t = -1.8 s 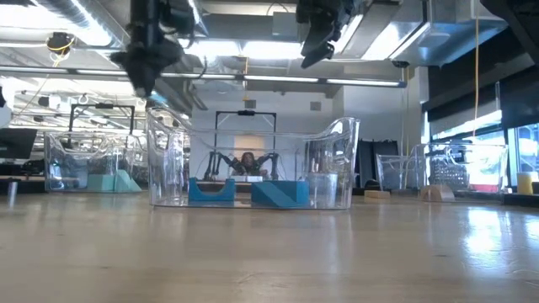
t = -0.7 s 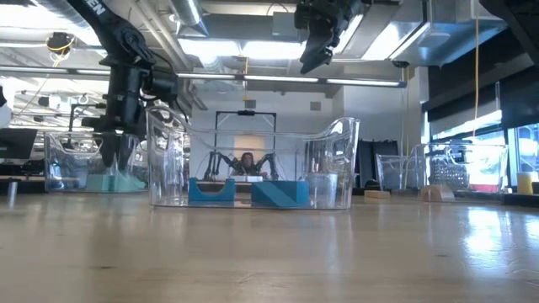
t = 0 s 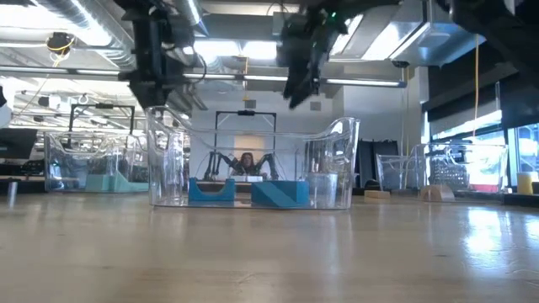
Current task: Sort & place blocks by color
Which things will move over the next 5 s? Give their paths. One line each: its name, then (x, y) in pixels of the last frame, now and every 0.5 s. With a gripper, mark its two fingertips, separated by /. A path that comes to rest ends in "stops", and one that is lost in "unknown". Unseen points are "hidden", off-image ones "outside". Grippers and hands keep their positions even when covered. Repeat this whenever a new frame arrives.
wooden arch block: hidden hidden hidden hidden hidden (303, 145) (335, 103) (381, 130) (426, 157) (430, 178) (427, 188)
robot's left gripper: (149, 114)/(159, 116) (157, 105)/(167, 106) (157, 105)/(167, 106) (157, 105)/(167, 106) (157, 105)/(167, 106) (161, 105)/(170, 106) (175, 104)/(182, 102) (188, 100)/(192, 97) (217, 84)/(216, 74) stops
robot's right gripper: (285, 97)/(290, 107) (275, 158)/(290, 162) (271, 188)/(286, 191) (267, 187)/(274, 189) (284, 186)/(290, 187) (309, 143)/(314, 143) (343, 103)/(349, 102) (399, 109)/(406, 107) (430, 155)/(439, 153) (438, 174)/(452, 170) (389, 140)/(404, 139)

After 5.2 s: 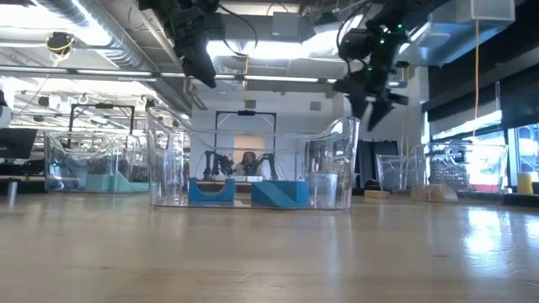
flat wooden block: (377, 194) (377, 194) (377, 194) (377, 194) (377, 194) (377, 194) (377, 194) (371, 194) stops
robot's right gripper: (355, 129)/(369, 131) (343, 163)/(356, 163) (357, 186)/(370, 184) (362, 191)/(375, 189) (363, 193)/(377, 190) (368, 194)/(376, 190) (368, 194)/(373, 191) (365, 194)/(367, 192) (356, 194)/(357, 191) (349, 185)/(359, 183) (354, 197)/(366, 196)

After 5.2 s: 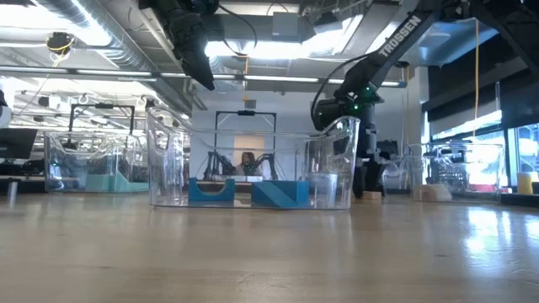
flat wooden block: (371, 195) (365, 182) (382, 143) (411, 129) (447, 156) (455, 180) (455, 187) (455, 193) stops
robot's left gripper: (213, 88)/(213, 80) (212, 88)/(212, 81) (211, 89)/(210, 81) (211, 89)/(210, 82) (213, 88)/(212, 81) (210, 91)/(210, 86) (209, 92)/(209, 89) (197, 85)/(197, 85) (168, 25)/(168, 25) outside (121, 5)/(121, 5)
robot's right gripper: (361, 200)/(371, 198) (355, 185)/(361, 184) (371, 145)/(375, 143) (410, 119)/(415, 117) (447, 167)/(454, 164) (445, 182)/(455, 179) (425, 164)/(438, 163) (384, 119)/(384, 119) (372, 80)/(372, 80) (373, 8)/(373, 8) (396, 18)/(396, 18)

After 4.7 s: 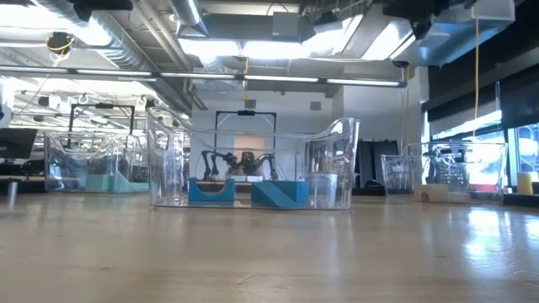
robot's left gripper: (135, 6)/(135, 6) (111, 1)/(111, 1) (114, 15)/(114, 15) (136, 27)/(136, 27) (145, 59)/(145, 59) (152, 85)/(152, 85) (151, 99)/(151, 99) stops
robot's right gripper: (380, 9)/(380, 9) (411, 16)/(411, 16) (436, 15)/(436, 15) (422, 36)/(422, 36) (417, 55)/(417, 55) (414, 70)/(414, 70) (413, 84)/(413, 84) stops

